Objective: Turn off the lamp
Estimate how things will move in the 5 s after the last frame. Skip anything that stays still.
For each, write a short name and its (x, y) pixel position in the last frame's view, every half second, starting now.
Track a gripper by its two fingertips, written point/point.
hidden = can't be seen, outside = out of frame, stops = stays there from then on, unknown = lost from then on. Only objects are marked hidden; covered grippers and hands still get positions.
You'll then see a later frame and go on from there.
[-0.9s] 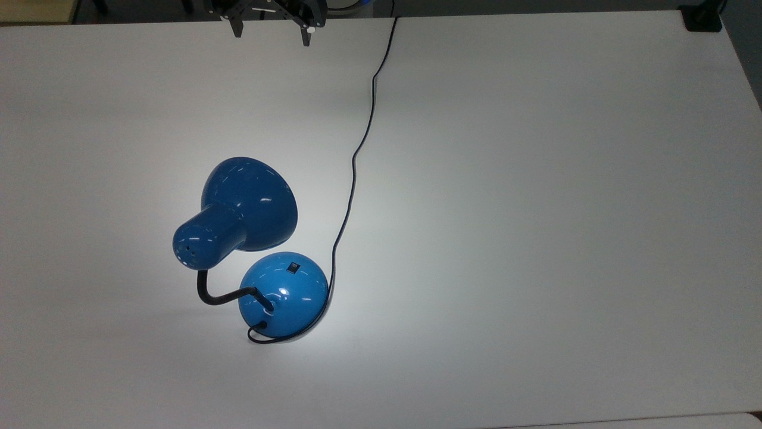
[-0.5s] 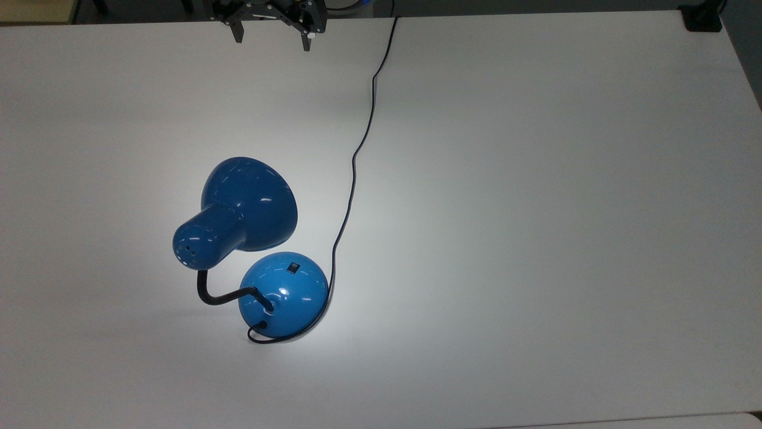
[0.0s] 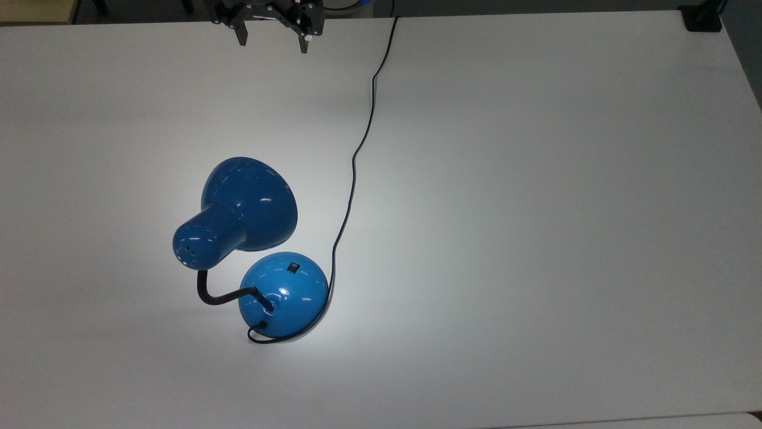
gripper: (252, 44)/(305, 49) (279, 89)/(290, 90) (282, 131)/(282, 131) (297, 142)/(298, 142) (290, 204)/(291, 205) (299, 239)/(299, 240) (311, 254)/(311, 254) (311, 274)/(312, 274) (306, 277)/(307, 277) (304, 274)/(304, 274) (300, 262)/(300, 262)

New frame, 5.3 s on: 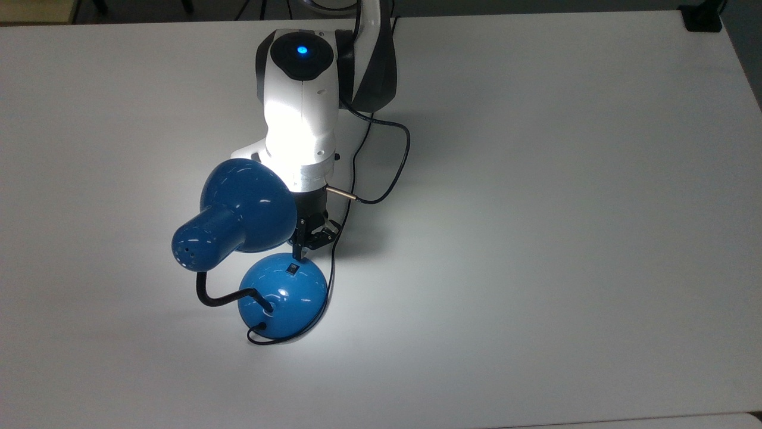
gripper: (302, 260)/(302, 260) (302, 260)/(303, 260) (301, 264)/(302, 264) (301, 267)/(302, 267) (299, 270)/(300, 270) (301, 271)/(301, 271) (302, 271)/(302, 271) (302, 260)/(302, 260) (273, 139)/(296, 148) (264, 44)/(324, 50) (254, 35)/(314, 41)

